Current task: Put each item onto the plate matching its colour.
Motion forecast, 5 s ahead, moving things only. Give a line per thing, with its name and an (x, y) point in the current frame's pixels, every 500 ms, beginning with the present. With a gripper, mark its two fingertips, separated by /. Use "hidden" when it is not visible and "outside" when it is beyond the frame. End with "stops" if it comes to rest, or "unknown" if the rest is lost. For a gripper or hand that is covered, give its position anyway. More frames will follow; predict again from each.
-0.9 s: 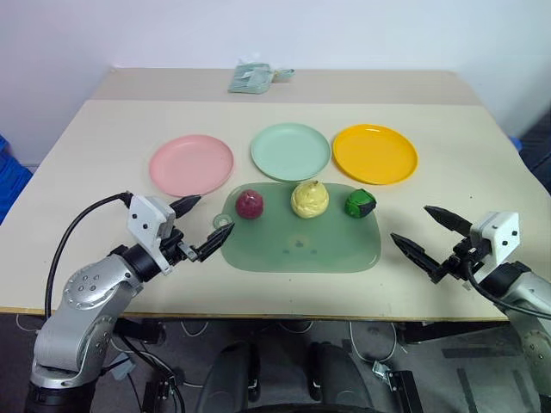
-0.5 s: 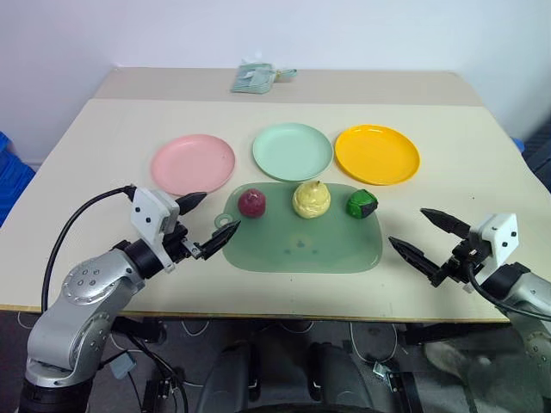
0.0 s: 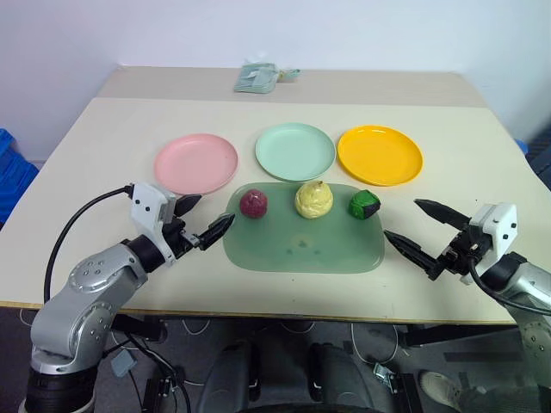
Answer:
dark red round fruit: (253, 203) (253, 203) (253, 203) (229, 189) (205, 174) (189, 167) (184, 167) stops
yellow pear: (314, 199) (314, 199) (314, 199) (314, 199) (314, 199) (309, 199) (308, 199) (306, 200) (328, 137) (360, 145) (377, 149)
green toy vegetable: (364, 205) (364, 205) (364, 205) (364, 204) (364, 204) (360, 203) hidden hidden (357, 201) stops
left gripper: (202, 194)/(235, 213) (216, 191)/(247, 205) (238, 189)/(268, 206) (218, 175)/(247, 184) (198, 161)/(226, 161) (187, 153)/(223, 159) (216, 207)/(237, 244) (220, 229)/(232, 279) (223, 213)/(238, 260) (221, 211)/(240, 256) (227, 208)/(246, 252)
right gripper: (383, 231)/(413, 200) (365, 240)/(385, 198) (359, 237)/(379, 195) (350, 224)/(372, 183) (340, 210)/(364, 171) (320, 201)/(344, 166) (294, 206)/(314, 177) (290, 207)/(309, 179) (314, 139)/(337, 118) (339, 134)/(366, 123) (353, 163)/(378, 145)

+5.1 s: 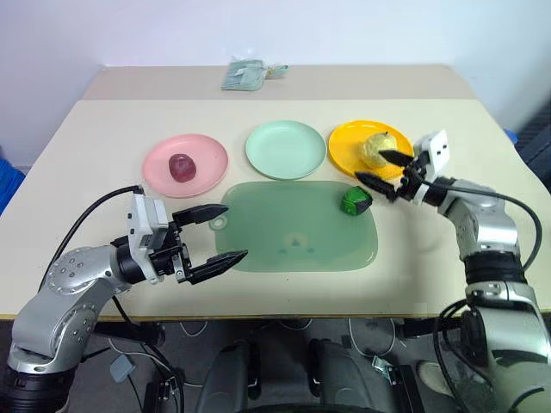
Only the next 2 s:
green toy vegetable: (356, 200) (359, 201) (339, 188) (309, 164) (289, 150)
left gripper: (229, 207)/(248, 251) (231, 202)/(250, 246) (230, 206)/(250, 250) (212, 206)/(239, 245) (189, 195)/(227, 226)
right gripper: (355, 173)/(379, 152) (340, 203)/(360, 183) (324, 188)/(341, 172) (292, 150)/(318, 135) (274, 126)/(302, 108)

